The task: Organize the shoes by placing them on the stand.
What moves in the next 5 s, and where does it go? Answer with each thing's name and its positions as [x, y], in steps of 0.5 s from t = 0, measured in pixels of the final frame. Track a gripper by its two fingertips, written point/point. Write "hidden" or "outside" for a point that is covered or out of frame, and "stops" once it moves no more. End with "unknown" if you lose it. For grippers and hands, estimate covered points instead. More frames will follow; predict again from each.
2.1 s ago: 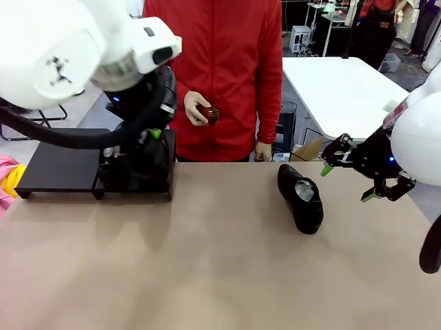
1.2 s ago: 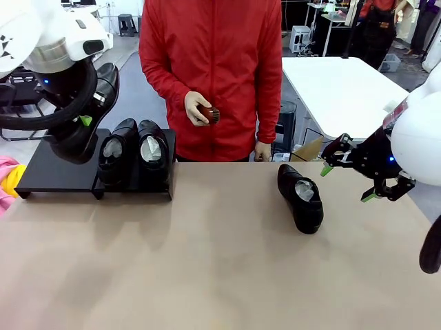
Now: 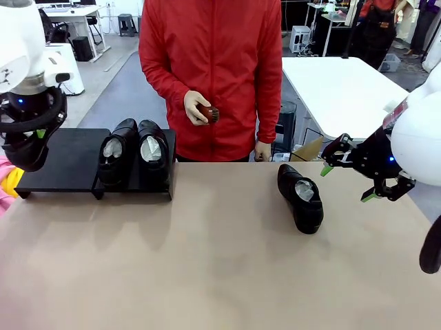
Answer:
black leather shoe: [34, 131] [40, 135] [41, 140] [41, 145] [42, 150] stops
robot's left gripper: [41, 134]/[40, 134] [46, 138]/[44, 138] [43, 143]/[41, 143] [46, 147]/[44, 147] [46, 150]/[44, 150] [54, 154]/[35, 150] [59, 145]/[23, 139] [61, 149]/[25, 143] [62, 139]/[25, 133] [67, 116]/[27, 108] [118, 143]/[84, 128]

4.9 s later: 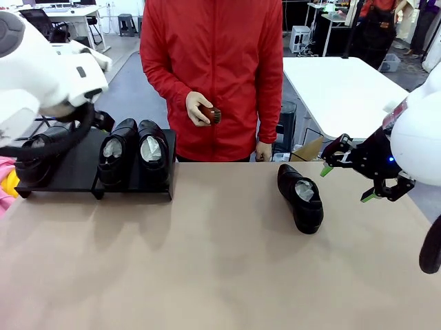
black leather shoe: [301, 198] [301, 198] [301, 198] [301, 198] [301, 198] [301, 198] [301, 198] [303, 196] [305, 187] [282, 193] [251, 225]
robot's left gripper: [108, 132]/[73, 118] [124, 169]/[96, 154] [110, 165]/[80, 151] stops
robot's right gripper: [361, 198]/[325, 173] [350, 179]/[312, 164] [318, 188]/[284, 182] [310, 195]/[278, 192] [301, 197]/[271, 196] [298, 198]/[270, 198] [293, 201]/[279, 201] [291, 200]/[290, 200] [292, 189]/[290, 189] [266, 193]/[264, 193] [233, 229]/[231, 229]

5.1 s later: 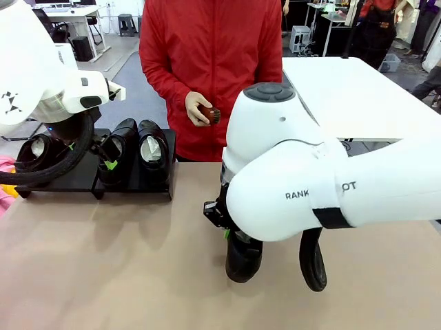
black leather shoe: [244, 232] [243, 241] [238, 246] stops
robot's left gripper: [112, 166]/[83, 152] [112, 166]/[83, 152] [112, 166]/[83, 152] [112, 166]/[83, 152] [112, 166]/[83, 152] [112, 166]/[83, 152] [125, 179]/[94, 162] [152, 214]/[112, 198] [210, 233]/[169, 230] [216, 239]/[176, 235] [233, 245]/[194, 241]
robot's right gripper: [230, 233]/[228, 233] [229, 243]/[227, 243] [237, 243]/[221, 241] [247, 235]/[213, 225] [249, 237]/[211, 226] [248, 237]/[211, 226] [289, 200]/[251, 188] [344, 189]/[308, 168] [340, 189]/[304, 170] stops

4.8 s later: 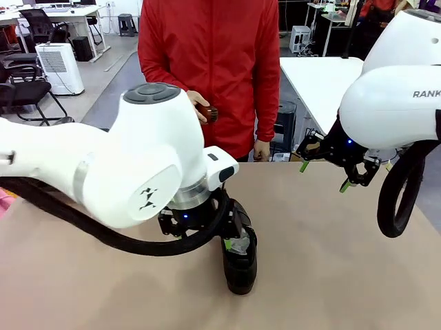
black leather shoe: [238, 246] [238, 246] [238, 246] [238, 246] [238, 246] [237, 244] [236, 241] [189, 177] [157, 138] [165, 147] [146, 135]
robot's left gripper: [229, 245]/[189, 241] [232, 244]/[193, 241] [235, 246]/[198, 244] [234, 253]/[201, 252] [229, 256]/[214, 255] [227, 256]/[225, 256] [220, 248]/[219, 248] [171, 183]/[170, 183] [138, 149]/[137, 149] [147, 158]/[145, 158] [128, 145]/[127, 145]

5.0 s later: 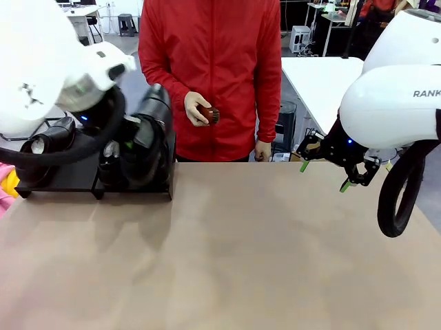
black leather shoe: [146, 135] [86, 113] [72, 120] [67, 131] [74, 140] [79, 144] [83, 145] [79, 151] stops
robot's left gripper: [128, 145]/[127, 145] [71, 125]/[70, 124] [55, 127]/[53, 127] [52, 142]/[51, 142] [61, 150]/[59, 150] [65, 154]/[63, 154] [69, 155]/[68, 155] [70, 155]/[62, 156] [74, 149]/[50, 148] [67, 142]/[38, 140] [67, 143]/[37, 141]

